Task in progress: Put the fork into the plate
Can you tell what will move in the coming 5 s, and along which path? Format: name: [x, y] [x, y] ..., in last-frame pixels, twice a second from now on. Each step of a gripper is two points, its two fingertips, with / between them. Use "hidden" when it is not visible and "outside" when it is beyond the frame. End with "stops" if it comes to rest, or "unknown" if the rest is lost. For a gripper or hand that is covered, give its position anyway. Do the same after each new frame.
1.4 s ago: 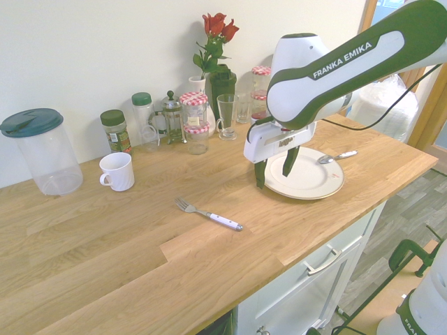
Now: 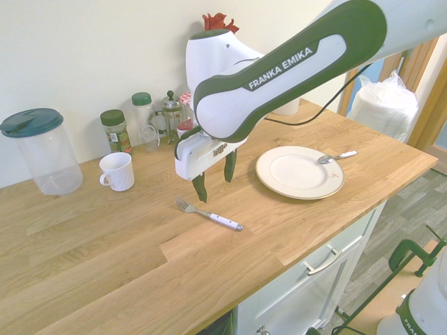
fork with white handle: [209, 214] [209, 214] [209, 214] [209, 214] [207, 216] [206, 214] [239, 186] [283, 173] [299, 174] [303, 177] [305, 180]
robot gripper: [204, 202]/[228, 182] [208, 212]/[230, 194] [212, 223]/[231, 205] [216, 231]/[230, 217] [219, 230]/[226, 223] [218, 226]/[224, 221] [249, 200]/[256, 195] [293, 187]/[301, 183] [308, 188]/[316, 184] [312, 191]/[319, 187] [314, 193]/[322, 189]

